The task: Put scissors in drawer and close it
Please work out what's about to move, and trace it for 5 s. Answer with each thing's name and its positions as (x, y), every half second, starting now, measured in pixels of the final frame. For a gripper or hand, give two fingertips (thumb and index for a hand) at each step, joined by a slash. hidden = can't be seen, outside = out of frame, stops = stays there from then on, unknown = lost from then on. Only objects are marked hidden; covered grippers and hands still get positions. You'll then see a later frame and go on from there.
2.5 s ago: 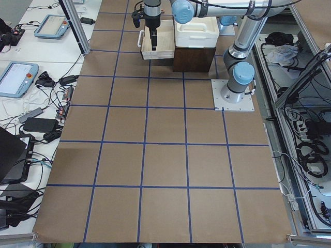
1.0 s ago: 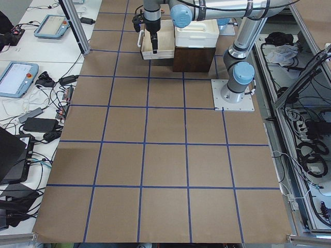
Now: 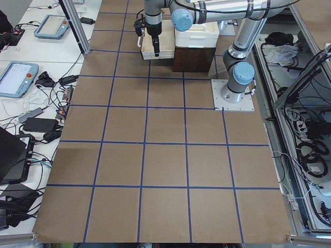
human hand: outside outside outside outside outside outside outside (22, 232)/(16, 231) (15, 230)/(15, 230) (9, 228)/(15, 229) (12, 226)/(13, 228)
robot's right gripper: outside outside outside (152, 2)/(161, 1) (152, 5)/(161, 4) (152, 6)/(161, 5) (154, 7)/(160, 6) stops

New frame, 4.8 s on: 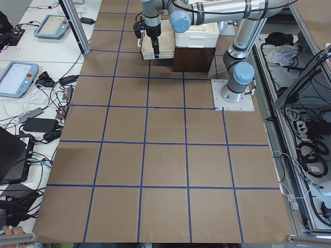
human hand: (5, 227)/(14, 228) (19, 226)/(12, 229) (21, 225)/(11, 227) (23, 225)/(10, 226) (23, 228)/(15, 228) outside outside (2, 234)/(12, 231) outside outside outside
robot's left gripper: (157, 58)/(155, 48) (154, 58)/(152, 48) (157, 58)/(154, 48) (157, 55)/(155, 44) (159, 54)/(157, 44) (160, 53)/(158, 43) (162, 48)/(161, 38) stops
robot's right gripper: (156, 8)/(160, 7) (157, 6)/(157, 6) (157, 5)/(159, 5) (153, 4)/(162, 2) (151, 5)/(161, 4) (152, 6)/(161, 5) (152, 7)/(161, 6) (155, 8)/(159, 8) (155, 8)/(158, 7) (154, 4)/(157, 4) outside

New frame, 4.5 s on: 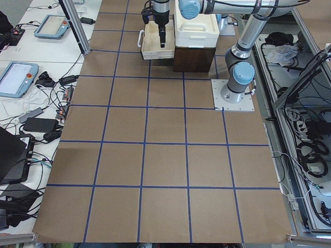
orange-handled scissors: hidden hidden hidden hidden hidden (153, 32) (155, 35) (158, 38) (161, 41) stops
robot's left gripper: (163, 48)/(161, 38) (163, 48)/(162, 38) (163, 48)/(162, 38) (163, 48)/(162, 38) (163, 48)/(162, 38) (163, 48)/(162, 38) (163, 50)/(161, 40) (165, 49)/(164, 39) (166, 48)/(165, 39) (165, 47)/(164, 37) (158, 38)/(158, 27)
robot's right gripper: (154, 4)/(157, 4) outside outside (147, 3)/(152, 3) (148, 23)/(153, 23) (151, 32)/(155, 32) (154, 36)/(158, 36) (157, 38)/(161, 38) (158, 39)/(163, 39) (152, 34)/(162, 34) (147, 13)/(157, 13)

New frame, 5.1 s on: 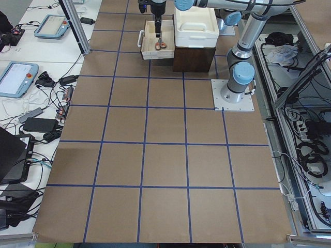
orange-handled scissors: (161, 42) (161, 42) (161, 42) (161, 42) (161, 42) (161, 42) (161, 42) (163, 42) (165, 41) (168, 41) (170, 41)
wooden drawer with white handle: (158, 40) (158, 40) (158, 40) (158, 40) (158, 40) (158, 40) (158, 40) (160, 39) (163, 39) (166, 39) (169, 39)
robot's left gripper: (156, 36)/(156, 26) (142, 32)/(144, 22) (130, 37)/(134, 27) (125, 46)/(129, 37) (126, 50)/(129, 41) (132, 53)/(135, 43) (135, 51)/(139, 42) (138, 49)/(141, 40) (141, 48)/(144, 39) (144, 48)/(146, 39) (150, 46)/(152, 37)
robot's right gripper: (147, 8)/(156, 8) outside outside outside outside outside stops

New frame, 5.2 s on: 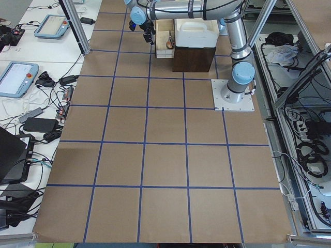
wooden drawer with white handle: (171, 39) (171, 39) (172, 39) (175, 39) (179, 39) (184, 39) (186, 39) stops
robot's left gripper: (153, 45)/(155, 35) (147, 43)/(148, 33) (146, 48)/(147, 38) (152, 48)/(153, 39) (157, 48)/(158, 39) (162, 47)/(162, 38) (164, 47)/(164, 38) (166, 48)/(165, 39) (166, 49)/(166, 40) (164, 48)/(164, 39) (145, 46)/(144, 35)

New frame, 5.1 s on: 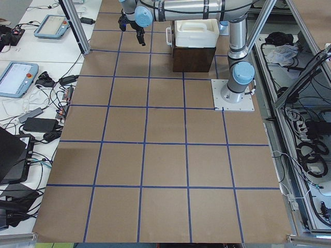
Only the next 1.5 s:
robot's left gripper: (142, 47)/(142, 35) (139, 47)/(140, 36) (148, 40)/(149, 29) (151, 39)/(152, 28)

